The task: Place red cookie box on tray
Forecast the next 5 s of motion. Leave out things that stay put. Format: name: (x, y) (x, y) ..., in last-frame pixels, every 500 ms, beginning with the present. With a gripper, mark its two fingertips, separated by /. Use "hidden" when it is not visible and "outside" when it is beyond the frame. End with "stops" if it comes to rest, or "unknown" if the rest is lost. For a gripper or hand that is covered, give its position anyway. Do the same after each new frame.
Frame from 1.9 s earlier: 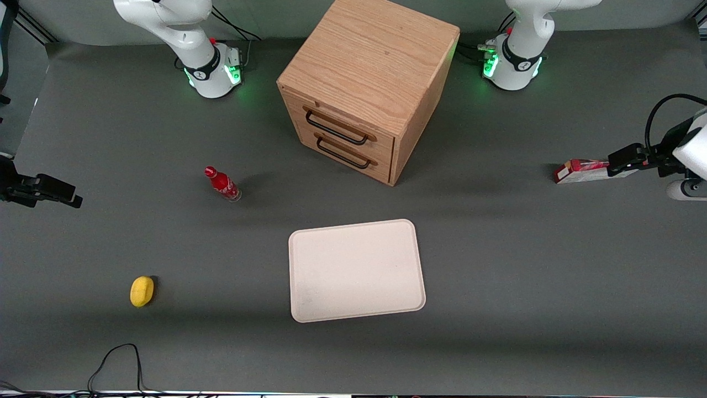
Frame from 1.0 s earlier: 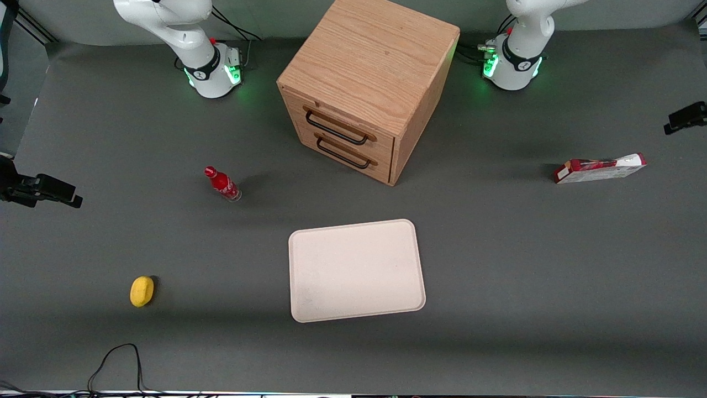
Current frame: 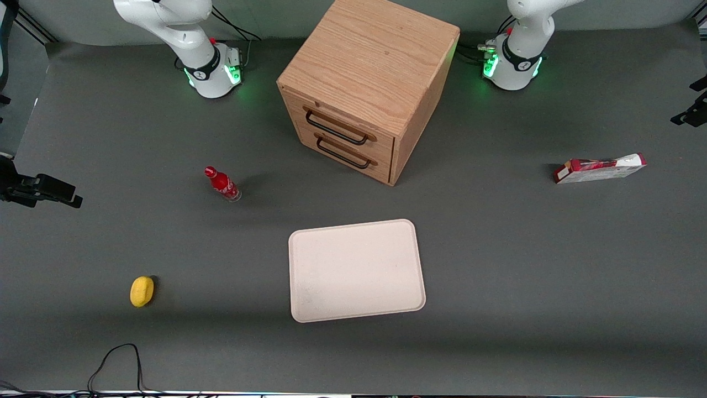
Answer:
red cookie box: (600, 169) (600, 169) (600, 169) (600, 169) (600, 169) (602, 170) (606, 171) (609, 172) (668, 153) (688, 159) (643, 188)
gripper: (675, 121)/(693, 90) (667, 141)/(666, 109) (639, 157)/(634, 129) (619, 180)/(611, 154) (606, 187)/(598, 161) (604, 184)/(597, 161) (600, 175)/(600, 172) (605, 173)/(605, 172) (672, 152)/(672, 151) outside (662, 194)/(663, 193)

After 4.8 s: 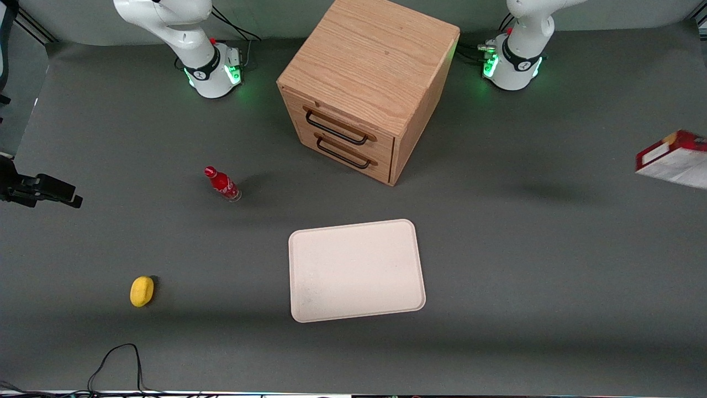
red cookie box: (696, 165) (585, 213) (456, 208) (411, 208) (414, 255) (410, 258) (407, 260) stops
gripper: outside (588, 212)/(588, 211) (450, 200)/(451, 199) (408, 195)/(409, 195) (411, 248)/(412, 248) (404, 255)/(405, 255) (400, 257)/(410, 257) (398, 246)/(433, 245) (423, 197)/(466, 194) (508, 180)/(554, 174) (574, 178)/(621, 176)

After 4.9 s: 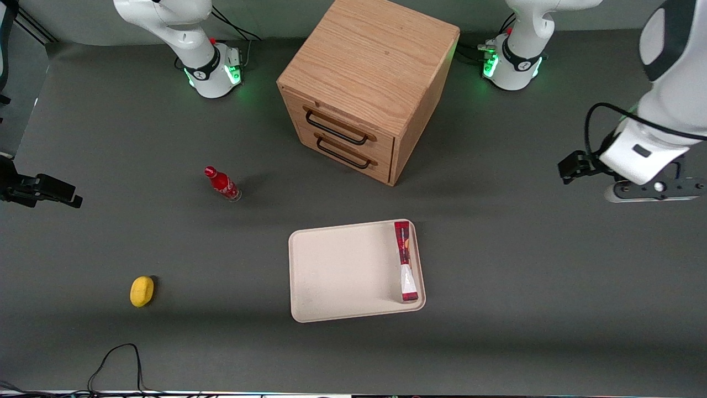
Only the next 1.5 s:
gripper: (566, 180)/(613, 177) (599, 176)/(647, 175) (611, 176)/(660, 176) (606, 170)/(654, 170)

